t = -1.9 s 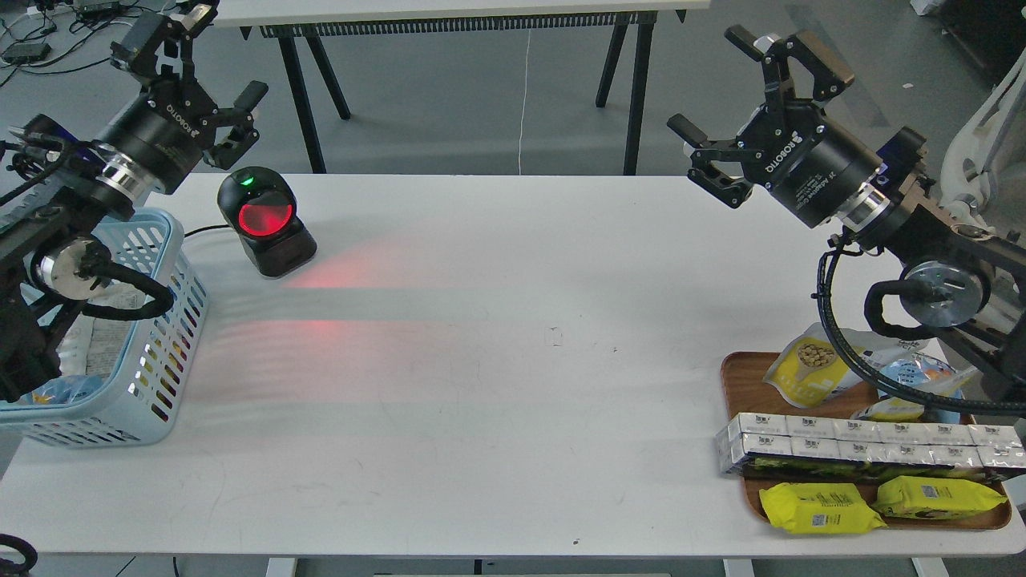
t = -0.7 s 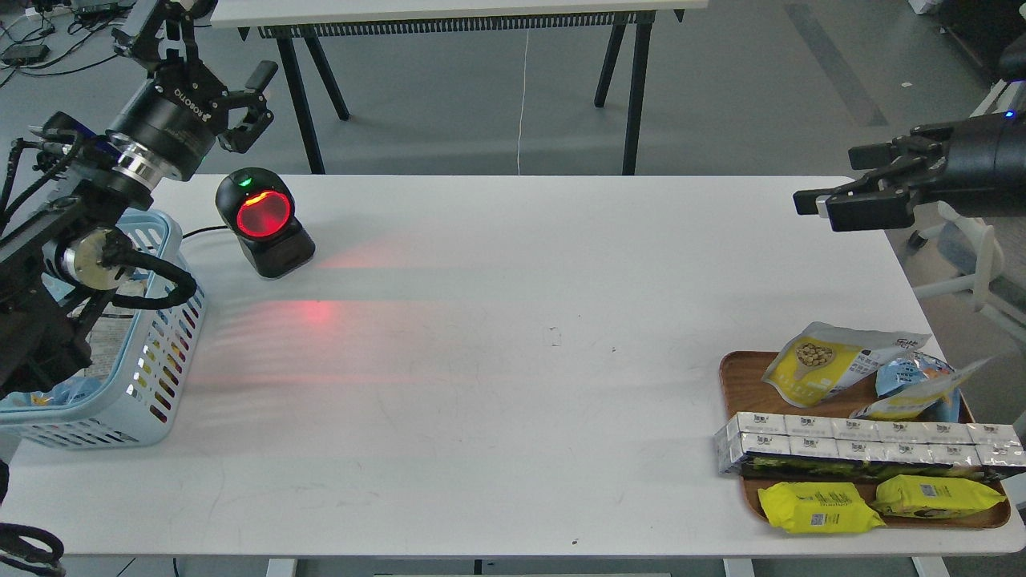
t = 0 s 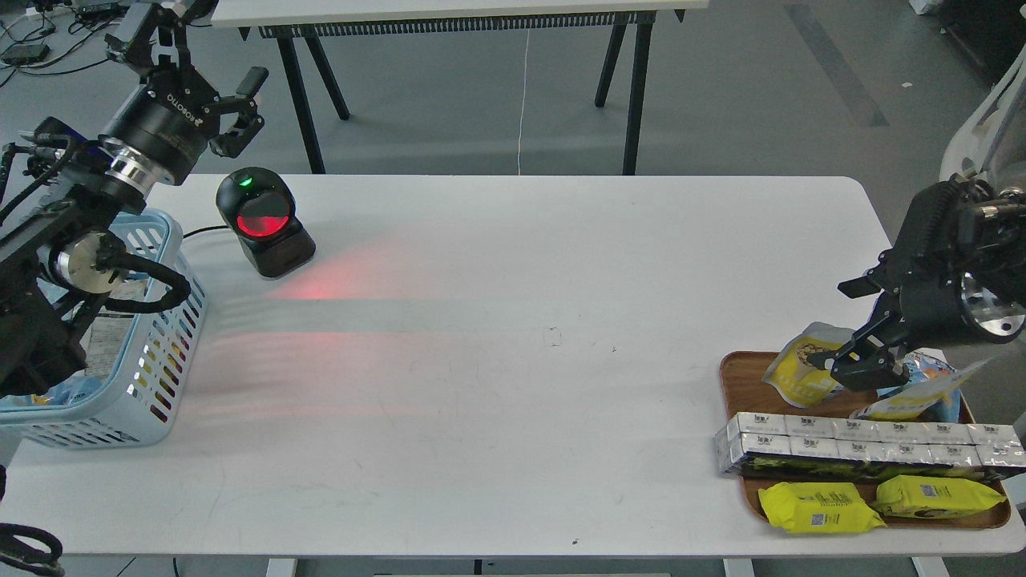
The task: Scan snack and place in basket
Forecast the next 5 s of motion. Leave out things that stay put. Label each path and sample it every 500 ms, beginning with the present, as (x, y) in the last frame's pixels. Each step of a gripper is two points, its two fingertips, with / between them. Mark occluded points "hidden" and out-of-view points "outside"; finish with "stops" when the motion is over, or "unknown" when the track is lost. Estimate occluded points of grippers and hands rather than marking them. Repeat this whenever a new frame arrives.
yellow and white snack pouch: (834, 362) (834, 362) (771, 337) (707, 312) (611, 308) (521, 349) (506, 372) (507, 378) stops
robot's left gripper: (211, 7)/(265, 76) (206, 10)/(260, 78) (208, 11)/(262, 79) (207, 12)/(261, 80) (188, 17)/(242, 84) (183, 16)/(237, 83) (179, 21)/(232, 87) (167, 11)/(223, 78) outside/(173, 5) outside (509, 48)/(464, 72)
robot's right gripper: (813, 352)/(842, 286) (808, 365)/(828, 320) (820, 346)/(820, 346) (805, 311)/(805, 311) (613, 275)/(613, 275) (504, 312)/(504, 312) (478, 359)/(480, 336) (458, 362)/(472, 291) (493, 107)/(535, 111) outside/(639, 34) (750, 57)/(702, 123)

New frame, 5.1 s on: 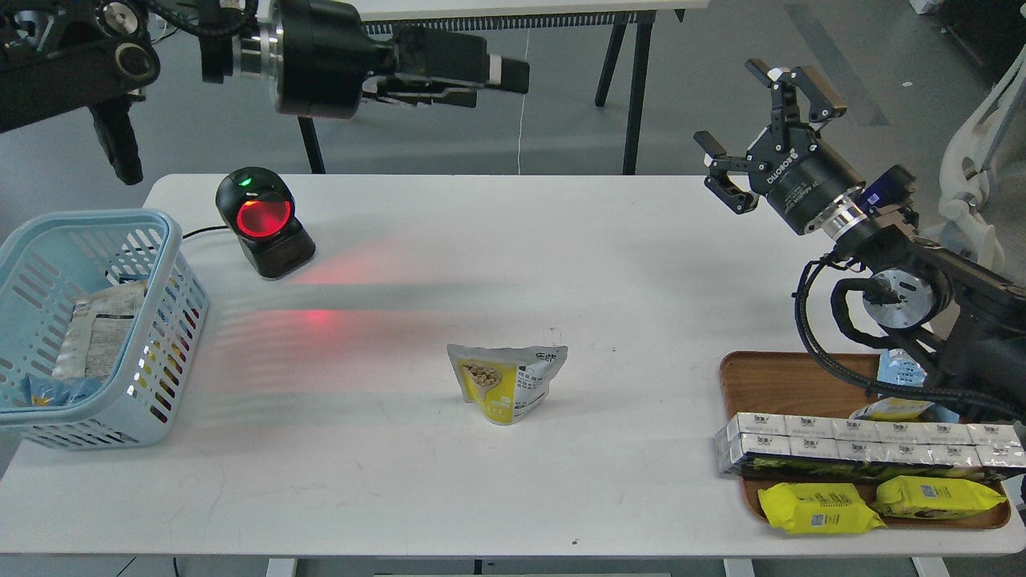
yellow and white snack pouch: (508, 380) (508, 380) (508, 380) (508, 378) (504, 386) (428, 284) (321, 235) (212, 191) (113, 184) (54, 228) (96, 266)
robot's left gripper: (516, 117)/(467, 121) (503, 370)/(463, 318) (544, 368)/(513, 323) (534, 351)/(523, 334) (521, 345)/(521, 345) (466, 267)/(466, 267) (309, 188)/(309, 188) (216, 161)/(216, 161) (83, 128)/(83, 128) (41, 187)/(41, 187) (116, 232)/(109, 228)
robot's right gripper: (754, 68)/(706, 133) (779, 65)/(726, 129) (807, 65)/(753, 129) (813, 67)/(758, 131) (823, 72)/(768, 135) (830, 69)/(773, 132) (831, 62)/(773, 126) (823, 60)/(765, 124) (804, 65)/(747, 127) stops

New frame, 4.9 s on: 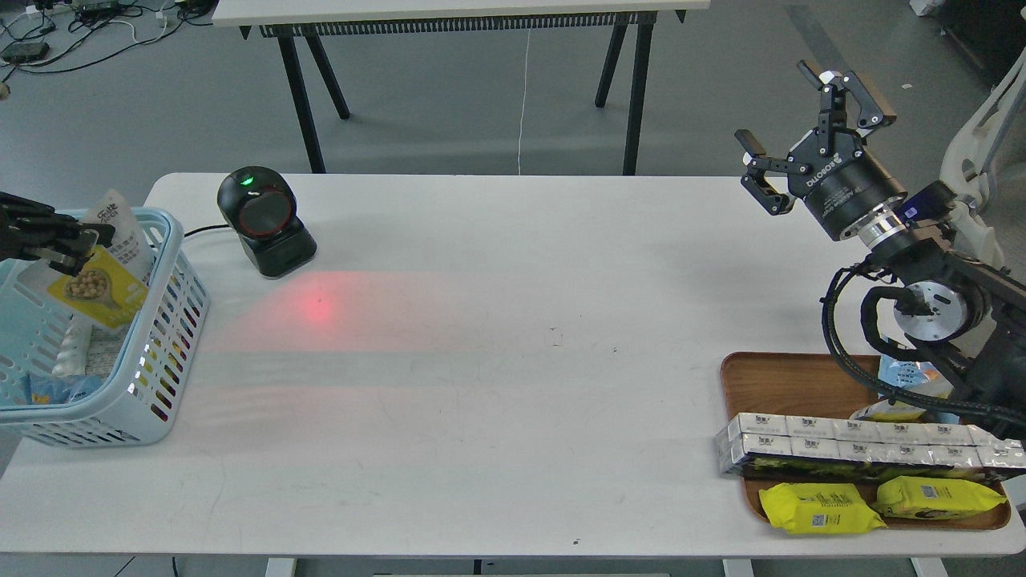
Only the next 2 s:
yellow and white snack pouch: (93, 266) (125, 264) stops
robot's left gripper: (108, 232)/(103, 230) (145, 188)/(93, 162) outside/(267, 26) outside/(295, 51) outside/(291, 74)
robot's right gripper: (803, 64)/(746, 127) (802, 57)/(744, 121) outside/(741, 19) outside/(691, 30) (714, 6)/(656, 80)

